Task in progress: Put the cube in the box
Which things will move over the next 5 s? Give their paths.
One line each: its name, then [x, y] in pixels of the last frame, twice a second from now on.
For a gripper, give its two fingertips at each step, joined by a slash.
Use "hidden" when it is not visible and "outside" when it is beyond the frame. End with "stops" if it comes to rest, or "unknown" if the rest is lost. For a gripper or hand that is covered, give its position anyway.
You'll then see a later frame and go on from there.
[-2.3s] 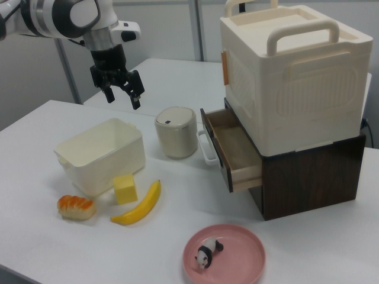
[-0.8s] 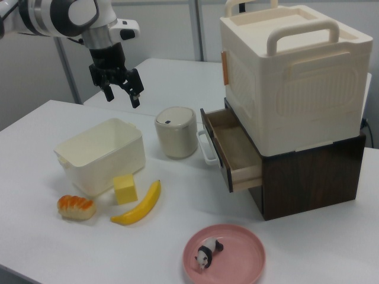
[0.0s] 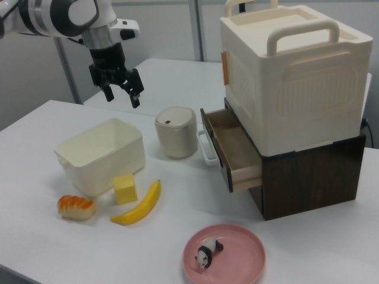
gripper: [136, 107]/[113, 101] [140, 117]/[109, 121] [143, 129]/[111, 138] [148, 146]/[120, 158] [145, 158]/[118, 171] [139, 164]/[113, 178] [135, 172]/[110, 184] [136, 174]/[111, 187] [135, 176]/[110, 188] [136, 178]/[111, 191] [136, 181]/[112, 194]

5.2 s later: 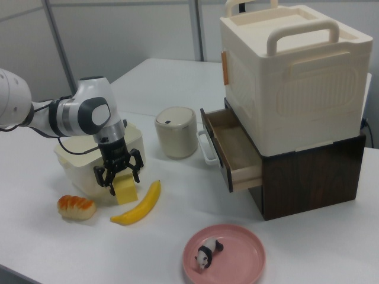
yellow cube: [125, 189] [128, 188] [130, 173] [129, 163] [126, 154] [124, 145] [109, 137] [94, 129] hidden hidden hidden
gripper: [137, 183]/[115, 195] [135, 186]/[121, 194] [137, 173]/[123, 181] [136, 152]/[121, 160] [136, 149]/[121, 157] [132, 143]/[116, 150] [117, 126]/[102, 134] [103, 126]/[84, 135] [105, 120]/[80, 132] [113, 114]/[85, 125] [125, 109]/[96, 114]

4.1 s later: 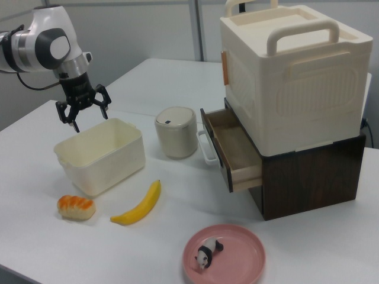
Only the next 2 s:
gripper: [105, 120]/[80, 132] [117, 111]/[88, 120] [127, 110]/[97, 114] [127, 115]/[103, 111] [127, 116]/[107, 109]

